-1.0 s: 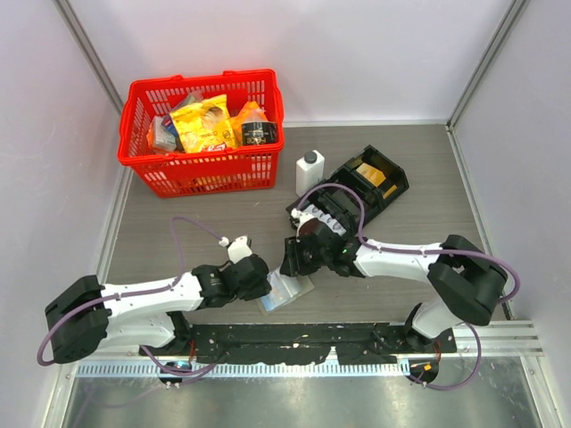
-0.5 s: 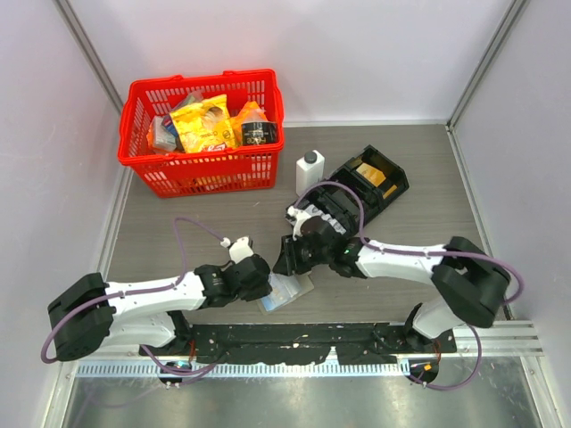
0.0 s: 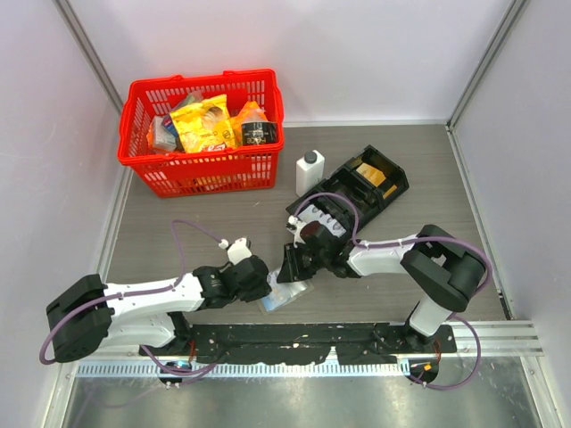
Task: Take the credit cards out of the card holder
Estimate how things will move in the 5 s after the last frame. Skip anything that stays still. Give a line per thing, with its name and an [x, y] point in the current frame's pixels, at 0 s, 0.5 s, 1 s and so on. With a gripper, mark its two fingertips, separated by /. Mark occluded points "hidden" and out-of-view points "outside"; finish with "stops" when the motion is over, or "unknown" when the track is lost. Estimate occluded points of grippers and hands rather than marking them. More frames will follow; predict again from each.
white credit card: [273, 290] [275, 286] [277, 283] [280, 279] [295, 261] [321, 226] [333, 215] [332, 220] [329, 226] [328, 229] [329, 231]
robot's left gripper: [265, 289]/[270, 288] [266, 289]/[270, 288] [267, 289]/[271, 288] [267, 289]/[271, 288] [268, 289]/[271, 288] [244, 261]/[265, 252] [178, 238]/[210, 226] [141, 251]/[172, 235] stops
robot's right gripper: [278, 281]/[282, 280] [282, 279]/[282, 279] [284, 277]/[285, 277] [282, 279]/[282, 279] [295, 265]/[295, 265] [319, 227]/[319, 227] [345, 215]/[345, 215] [338, 221]/[338, 221] [336, 229]/[336, 229] [337, 227]/[344, 235] [372, 209]/[388, 223]

